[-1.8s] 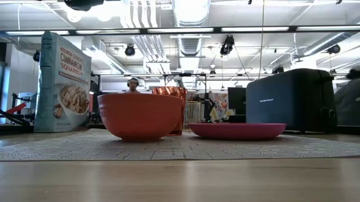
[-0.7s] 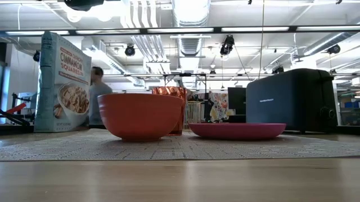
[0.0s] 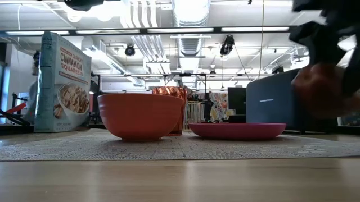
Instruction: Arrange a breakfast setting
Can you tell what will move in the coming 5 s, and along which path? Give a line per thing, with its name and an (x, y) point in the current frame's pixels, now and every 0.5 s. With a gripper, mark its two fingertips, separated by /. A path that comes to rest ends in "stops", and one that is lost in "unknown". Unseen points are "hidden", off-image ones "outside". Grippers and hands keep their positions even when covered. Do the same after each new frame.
reddish-brown fruit: (327, 90) (307, 113) (313, 119) (316, 122) (314, 122) (313, 121) (299, 121) stops
robot's right gripper: (342, 92)/(314, 89) (320, 119)/(297, 109) (329, 122)/(306, 113) (329, 127)/(315, 119) (325, 127)/(308, 118) (320, 121)/(303, 114) (324, 123)/(301, 116) (308, 88)/(288, 90) (260, 61)/(257, 72) (204, 59)/(218, 54) (178, 68)/(193, 69)

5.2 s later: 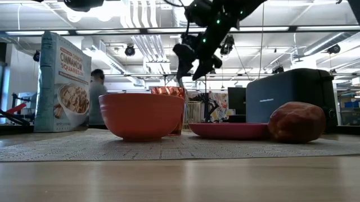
metal spoon with pale handle: (185, 104) (185, 104) (186, 104) (186, 98) (186, 84) (184, 64) (188, 58) (188, 55) (179, 45) (178, 40) (175, 35)
robot's left gripper: (100, 3)/outside (99, 5)/outside (99, 6)/outside (101, 5)/outside outside (150, 1)/outside outside/(179, 8) (144, 2)/(164, 14) (150, 27)/(161, 18) (166, 4)/outside (180, 5)/outside
robot's right gripper: (178, 79)/(192, 80) (178, 94)/(188, 90) (182, 92)/(184, 91) (183, 87)/(183, 87) (186, 64)/(186, 64) (188, 38)/(188, 38) (188, 30)/(188, 31) (195, 33)/(195, 33) (185, 16)/(185, 16) outside/(185, 0) outside

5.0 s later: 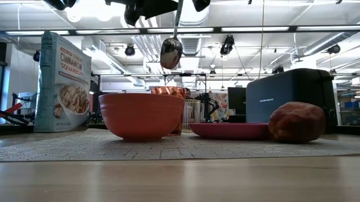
metal spoon with pale handle: (175, 35) (175, 34) (176, 32) (155, 33) (104, 37) (72, 45) (70, 72) (80, 87) (84, 103) (90, 117) (89, 118)
robot's left gripper: (180, 5)/outside (184, 1)/outside outside (182, 1)/(182, 1) (121, 3)/(120, 2) (77, 49)/(74, 49) (71, 76)/(68, 76) (79, 98)/(77, 98) (81, 114)/(79, 114) (93, 123)/(91, 124) (94, 123)/(91, 124)
robot's right gripper: outside outside outside outside (218, 7)/(215, 14) (216, 17)/(213, 24) (214, 21)/(211, 27) stops

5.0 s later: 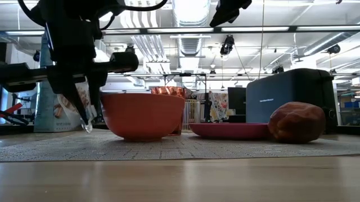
metal spoon with pale handle: (89, 118) (93, 116) (96, 114) (95, 119) (91, 135) (90, 138) stops
robot's left gripper: (93, 123)/(90, 124) (101, 120)/(98, 121) (102, 119)/(99, 120) (104, 119)/(97, 121) (90, 122)/(79, 125) (79, 71)/(68, 72) (78, 20)/(71, 18) (63, 66)/(56, 63) (59, 114)/(50, 115) (83, 133)/(77, 135) (86, 133)/(80, 136)

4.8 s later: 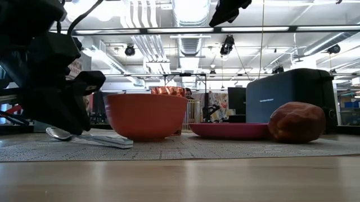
metal spoon with pale handle: (90, 138) (90, 138) (89, 138) (89, 138) (83, 138) (67, 139) (51, 139) (54, 139) (69, 137) (83, 135) (82, 136)
robot's left gripper: (88, 131)/(82, 133) (92, 131)/(77, 138) (90, 132)/(80, 136) (83, 135)/(79, 137) (89, 135)/(76, 141) (86, 142)/(82, 143) (60, 138)/(58, 138) (61, 133)/(59, 133) (87, 127)/(86, 127) (98, 126)/(94, 128) (104, 115)/(95, 117)

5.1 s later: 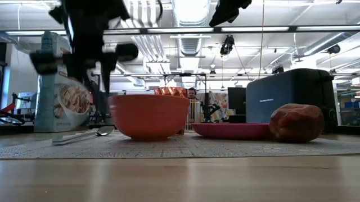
robot's left gripper: (106, 99)/(97, 101) (115, 62)/(107, 62) (121, 55)/(116, 58) (112, 52)/(106, 54) (85, 76)/(77, 79) (80, 47)/(73, 49) (75, 20)/(69, 22) (74, 20)/(69, 21) (74, 20)/(69, 21) (74, 20)/(69, 21) (85, 31)/(81, 32)
robot's right gripper: (214, 20)/(211, 26) (214, 20)/(211, 26) (214, 20)/(211, 26) (214, 20)/(211, 26) (214, 20)/(211, 26) (214, 20)/(211, 26) (214, 21)/(211, 27) (248, 24)/(244, 29) (286, 54)/(279, 57) (298, 77)/(289, 78) (300, 87)/(289, 81)

